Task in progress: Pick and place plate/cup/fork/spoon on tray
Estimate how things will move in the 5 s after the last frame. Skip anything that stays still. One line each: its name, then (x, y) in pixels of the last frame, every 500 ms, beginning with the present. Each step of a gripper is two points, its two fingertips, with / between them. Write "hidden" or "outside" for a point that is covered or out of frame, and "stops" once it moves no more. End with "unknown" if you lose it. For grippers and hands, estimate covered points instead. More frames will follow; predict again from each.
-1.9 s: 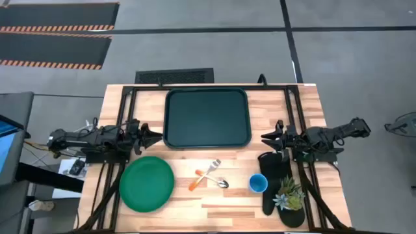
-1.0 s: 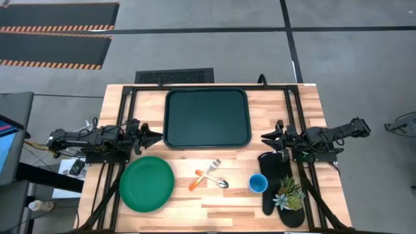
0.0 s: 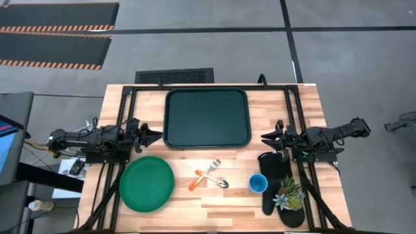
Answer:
green plate: (147, 184) (147, 184) (147, 184) (147, 184) (147, 184) (147, 184) (147, 184) (159, 186) (163, 191) (171, 190) (201, 148)
robot's left gripper: (163, 134)/(162, 137) (160, 123)/(160, 124) (155, 114)/(153, 113) (165, 131)/(165, 133) (155, 148)/(160, 157) (156, 146)/(160, 159) (160, 155)/(159, 168) (162, 160)/(162, 162) (160, 168)/(160, 168) (161, 166)/(161, 166) (185, 135)/(185, 135)

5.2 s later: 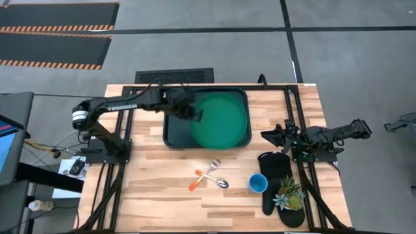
green plate: (218, 121) (227, 122) stops
robot's left gripper: (194, 115)/(194, 115) (205, 119)/(205, 119) (206, 120)/(206, 120) (207, 120)/(209, 120) (205, 118)/(210, 119) (203, 118)/(213, 120) (204, 116)/(214, 117) (205, 113)/(214, 115) (203, 108)/(211, 113) (212, 122)/(217, 131) (211, 122)/(217, 131)
robot's right gripper: (262, 136)/(261, 133) (261, 135)/(261, 133) (261, 135)/(261, 133) (262, 135)/(261, 133) (262, 135)/(261, 132) (264, 133)/(263, 128) (264, 131)/(265, 125) (257, 151)/(259, 144) (263, 177)/(266, 169) (261, 176)/(264, 168) (261, 178)/(264, 172)

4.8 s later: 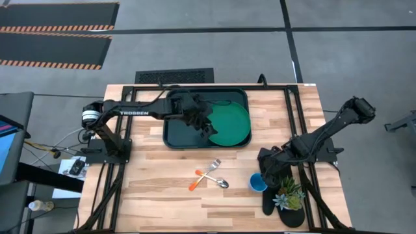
blue cup: (258, 183) (253, 169) (249, 156) (243, 152) (235, 153) (231, 152) stops
robot's left gripper: (211, 122)/(217, 132) (211, 122)/(217, 131) (205, 123)/(211, 132) (202, 123)/(208, 132) (198, 122)/(204, 132) (198, 122)/(204, 132) (206, 124)/(213, 133) (215, 126)/(222, 134) (225, 135)/(231, 146) (224, 136)/(230, 147) (222, 141)/(225, 147)
robot's right gripper: (261, 177)/(264, 169) (259, 173)/(259, 172) (251, 146)/(251, 145) (244, 149)/(244, 148) (236, 147)/(236, 147) (231, 148)/(232, 142) (247, 136)/(250, 128) (255, 131)/(258, 123) (255, 132)/(258, 124) (256, 137)/(259, 128) (256, 137)/(259, 129)

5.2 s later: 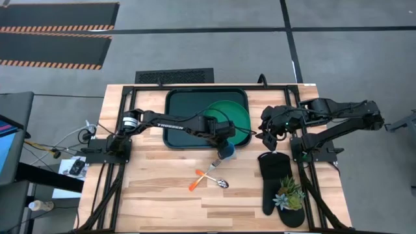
blue cup: (227, 151) (231, 133) (226, 110) (220, 88) (224, 90) stops
robot's left gripper: (225, 142)/(226, 144) (229, 122)/(229, 122) (216, 82)/(217, 82) (215, 80)/(215, 80) (220, 84)/(220, 84) (219, 86)/(219, 86) (219, 83)/(219, 83) (218, 81)/(222, 85) (214, 78)/(219, 83) (209, 75)/(215, 81) (191, 112)/(196, 121)
robot's right gripper: (256, 137)/(259, 129) (260, 132)/(264, 126) (264, 128)/(268, 122) (262, 127)/(267, 122) (262, 127)/(267, 121) (262, 127)/(267, 121) (262, 127)/(267, 122) (262, 127)/(267, 122) (262, 127)/(267, 122) (271, 121)/(275, 116) (279, 115)/(283, 110)

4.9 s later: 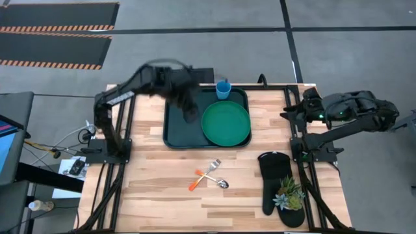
orange-handled spoon: (213, 179) (213, 179) (213, 179) (213, 179) (213, 179) (213, 179) (213, 179) (215, 182) (223, 179) (232, 164) (236, 148)
robot's left gripper: (192, 103)/(197, 112) (193, 151)/(199, 160) (213, 166)/(215, 176) (225, 170)/(224, 180) (221, 174)/(220, 184) (218, 174)/(216, 183) (216, 178)/(215, 183) (215, 182)/(215, 182) (228, 183)/(228, 183) (236, 162)/(236, 162) (241, 150)/(241, 150)
robot's right gripper: (279, 115)/(283, 110) (280, 121)/(284, 115) (280, 123)/(284, 117) (282, 124)/(285, 118) (282, 125)/(286, 118) (282, 125)/(285, 118) (282, 124)/(285, 118) (282, 124)/(285, 118) (282, 124)/(285, 118) (285, 123)/(288, 117) (282, 132)/(278, 120)

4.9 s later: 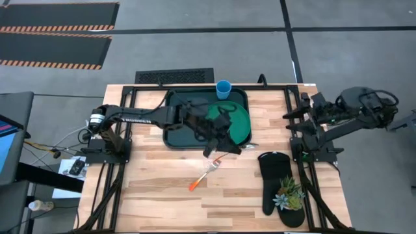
orange-handled spoon: (236, 151) (235, 139) (234, 130) (230, 117) (228, 107) (228, 102) (227, 102) (228, 105) (229, 104) (232, 105) (239, 109)
robot's left gripper: (240, 153)/(240, 153) (241, 137)/(241, 137) (240, 131)/(240, 131) (236, 117)/(236, 117) (233, 99)/(233, 99) (233, 99)/(233, 99) (233, 100)/(233, 100) (233, 104)/(233, 104) (234, 102)/(234, 102) (237, 99)/(236, 100) (233, 94)/(235, 98)
robot's right gripper: (285, 129)/(282, 119) (268, 139)/(264, 125) (262, 124)/(260, 109) (260, 107)/(261, 93) (259, 95)/(261, 82) (249, 93)/(250, 79) (243, 94)/(243, 80) (243, 95)/(242, 83) (244, 90)/(243, 88) (246, 87)/(246, 87) (258, 95)/(258, 95)

